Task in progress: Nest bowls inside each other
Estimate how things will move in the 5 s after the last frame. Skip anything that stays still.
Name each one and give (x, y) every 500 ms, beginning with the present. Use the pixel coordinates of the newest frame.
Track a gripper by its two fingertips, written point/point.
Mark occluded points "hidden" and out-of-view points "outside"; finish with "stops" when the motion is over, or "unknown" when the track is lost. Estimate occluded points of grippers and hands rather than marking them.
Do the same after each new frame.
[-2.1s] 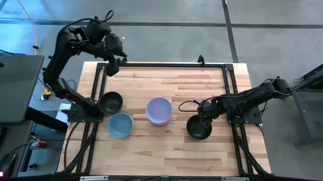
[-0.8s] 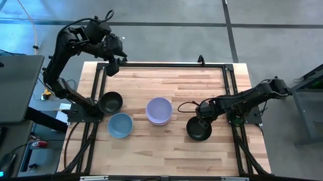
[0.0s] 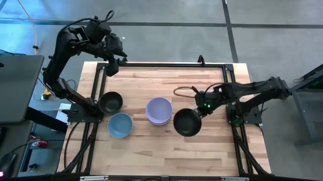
black bowl: (187, 122) (174, 112) (169, 111) (165, 110) (161, 109) stops
robot's left gripper: (127, 56)/(127, 64) (127, 56)/(127, 64) (115, 47)/(117, 54) (107, 50)/(111, 57) (108, 51)/(111, 57) stops
robot's right gripper: (198, 115)/(198, 115) (187, 105)/(187, 105) (171, 101)/(171, 101) (167, 96)/(167, 96) (169, 100)/(169, 100) (169, 99)/(169, 99) (166, 100)/(169, 99) (168, 97)/(170, 95) (168, 98)/(168, 98) (167, 101)/(167, 101) (168, 101)/(168, 101)

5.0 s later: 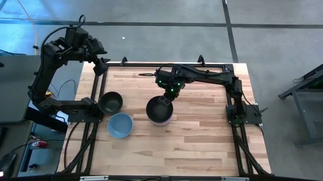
black bowl: (111, 103) (111, 103) (111, 103) (111, 103) (111, 103) (111, 103) (111, 103) (113, 102) (119, 100) (126, 90) (134, 86)
robot's left gripper: (107, 53)/(110, 59) (105, 53)/(108, 60) (110, 69)/(110, 75) (107, 82)/(109, 87) (109, 86)/(111, 91) (112, 87)/(113, 92) (113, 90)/(114, 94) (114, 92)/(114, 93) (117, 89)/(117, 89) (123, 80)/(123, 80) (130, 76)/(130, 76)
robot's right gripper: (168, 101)/(168, 101) (167, 101)/(167, 101) (165, 97)/(165, 94) (173, 97)/(171, 93) (175, 101)/(172, 98) (187, 101)/(184, 97) (199, 100)/(196, 97) (200, 101)/(197, 97) (199, 102)/(195, 98) (194, 98)/(191, 94) (193, 84)/(191, 80)

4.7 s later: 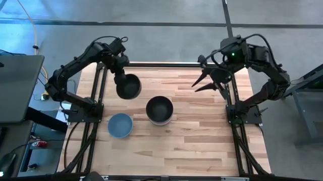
black bowl: (129, 86) (138, 85) (148, 87) (149, 96) (155, 100) (160, 102) (160, 103) (159, 102) (159, 106) (157, 108) (156, 107)
robot's left gripper: (125, 77)/(125, 77) (135, 75)/(135, 75) (147, 76)/(147, 76) (149, 84)/(149, 84) (155, 88)/(155, 88) (160, 89)/(160, 89) (160, 91)/(160, 91) (160, 90)/(160, 90) (161, 92)/(161, 92) (158, 95)/(158, 95) (156, 94)/(156, 95)
robot's right gripper: (194, 92)/(192, 88) (194, 79)/(192, 75) (200, 65)/(199, 61) (209, 64)/(208, 60) (205, 67)/(204, 64) (211, 67)/(210, 63) (215, 70)/(214, 66) (215, 72)/(214, 68) (214, 74)/(213, 71) (210, 77)/(209, 73) (210, 77)/(209, 73)

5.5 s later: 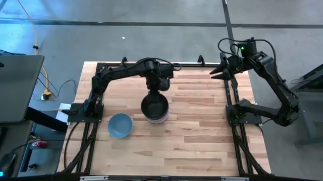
robot's left gripper: (156, 93)/(156, 97) (159, 89)/(158, 94) (141, 73)/(140, 80) (126, 86)/(126, 93) (124, 102)/(123, 107) (124, 108)/(123, 113) (124, 109)/(123, 114) (125, 109)/(124, 115) (124, 111)/(124, 115) (124, 111)/(124, 115) (123, 114)/(122, 117)
robot's right gripper: (210, 78)/(209, 74) (206, 81)/(204, 78) (214, 86)/(212, 82) (227, 96)/(225, 92) (233, 101)/(231, 97) (233, 102)/(231, 98) (230, 102)/(228, 98) stops

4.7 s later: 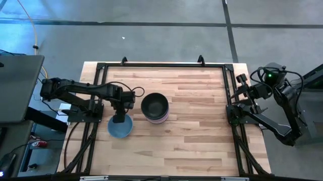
blue bowl: (120, 125) (120, 125) (120, 125) (120, 125) (120, 126) (120, 126) (122, 125) (120, 122) (122, 111) (134, 101) (149, 98)
robot's left gripper: (124, 111)/(124, 115) (123, 114)/(123, 117) (123, 111)/(123, 115) (123, 112)/(123, 116) (126, 112)/(125, 114) (124, 113)/(124, 116) (124, 113)/(124, 114) (122, 112)/(122, 112) (120, 102)/(120, 102) (131, 83)/(131, 83) (153, 86)/(153, 86)

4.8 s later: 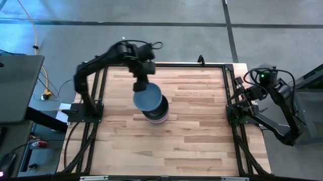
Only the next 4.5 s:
black bowl: (154, 106) (156, 107) (157, 108) (158, 109) stops
blue bowl: (147, 97) (151, 101) (154, 104) (158, 108) stops
robot's left gripper: (147, 83)/(147, 83) (155, 90)/(155, 90) (157, 92)/(157, 92) (160, 96)/(160, 96) (162, 94)/(162, 95) (163, 95)/(163, 95) (163, 95)/(163, 96) (163, 91)/(161, 95) (144, 73)/(141, 80) (117, 71)/(116, 79)
robot's right gripper: (228, 105)/(226, 101) (228, 108)/(226, 104) (229, 108)/(227, 104) (230, 109)/(228, 105) (230, 109)/(228, 105) (230, 109)/(228, 106) (230, 109)/(228, 106) (230, 109)/(228, 105) (223, 95)/(222, 91) (223, 87)/(222, 83)

